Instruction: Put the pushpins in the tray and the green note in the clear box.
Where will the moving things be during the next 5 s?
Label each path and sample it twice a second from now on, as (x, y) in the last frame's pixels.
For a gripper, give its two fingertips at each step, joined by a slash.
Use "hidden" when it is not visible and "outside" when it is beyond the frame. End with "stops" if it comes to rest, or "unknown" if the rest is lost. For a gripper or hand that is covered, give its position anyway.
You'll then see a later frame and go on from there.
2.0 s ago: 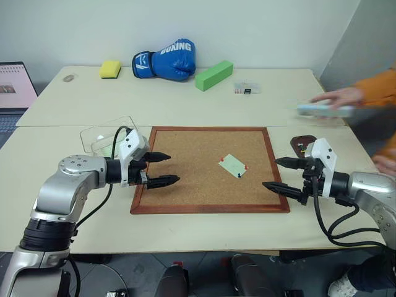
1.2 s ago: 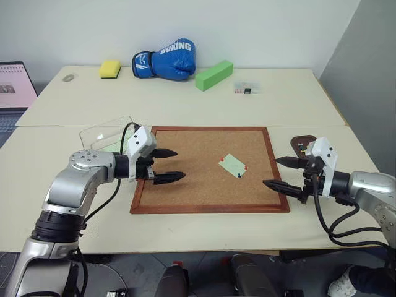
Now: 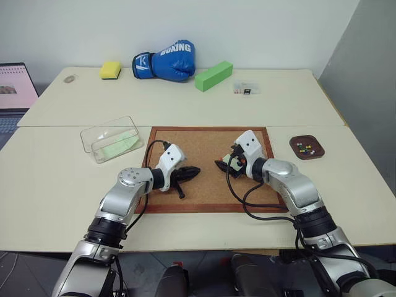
red pushpin: (222, 160) (221, 159) (220, 159) hidden hidden hidden hidden hidden hidden hidden (309, 137)
right gripper: (231, 147)/(215, 161) (225, 151)/(216, 159) (218, 155)/(217, 157) (217, 142)/(215, 144) (256, 127)/(254, 129) (306, 134)/(304, 136) (307, 136)/(302, 139) (308, 137)/(299, 142) (297, 125)/(285, 131) (265, 142)/(253, 154) (248, 154)/(239, 165)

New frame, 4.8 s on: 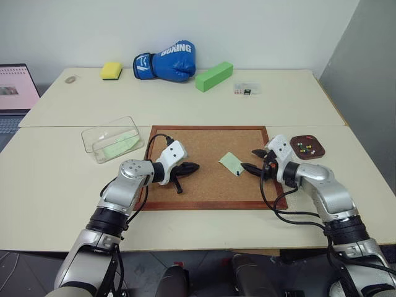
right gripper: (251, 151)/(241, 164) (244, 159)/(238, 166) (240, 161)/(238, 163) (251, 142)/(250, 143) (305, 140)/(304, 142) (311, 142)/(310, 144) (310, 140)/(304, 145) (311, 120)/(299, 123) (265, 143)/(257, 151) (233, 161)/(227, 172) (232, 168)/(229, 172)

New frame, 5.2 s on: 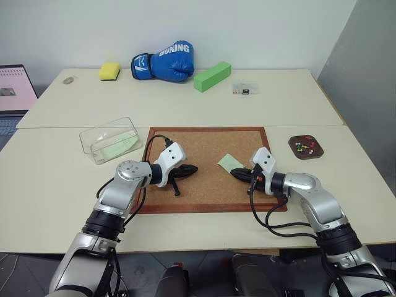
green paper note: (231, 165) (225, 159) (222, 163) (222, 163) (222, 163) (222, 163) (222, 162) (224, 156) (224, 149) (221, 150) (217, 152)
left gripper: (198, 167)/(198, 169) (198, 167)/(198, 169) (197, 163)/(200, 171) (196, 164)/(200, 173) (196, 165)/(199, 174) (196, 165)/(199, 175) (196, 165)/(200, 175) (197, 161)/(201, 172) (202, 141)/(211, 157) (214, 140)/(223, 161) (218, 145)/(224, 159)
right gripper: (231, 171)/(230, 173) (234, 159)/(233, 161) (235, 150)/(234, 152) (232, 163)/(230, 169) (230, 164)/(223, 180) (228, 165)/(223, 176) (227, 166)/(226, 167) (228, 155)/(227, 157) (227, 146)/(227, 148) (224, 145)/(224, 147) (222, 145)/(221, 147)

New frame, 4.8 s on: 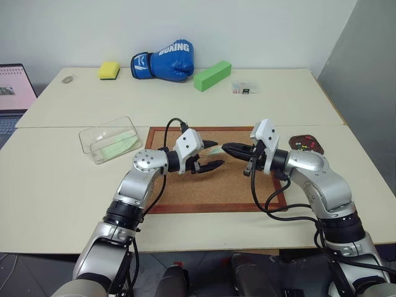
green paper note: (218, 150) (215, 155) (215, 161) (222, 165) (226, 163) (225, 163) (224, 163) (223, 162) (222, 161) (192, 154) (155, 147)
left gripper: (218, 144)/(225, 161) (219, 148)/(223, 156) (219, 155)/(222, 158) (223, 159)/(226, 163) (227, 157)/(230, 161) (226, 157)/(229, 161) (225, 156)/(228, 160) (224, 155)/(227, 160) (223, 154)/(226, 159) (190, 144)/(193, 149) (149, 131)/(152, 137)
right gripper: (222, 145)/(222, 147) (222, 144)/(221, 146) (225, 136)/(225, 138) (259, 127)/(258, 129) (290, 134)/(289, 136) (294, 140)/(293, 142) (296, 140)/(292, 142) (301, 131)/(293, 138) (314, 108)/(304, 110) (294, 108)/(283, 113) (264, 114)/(252, 126)

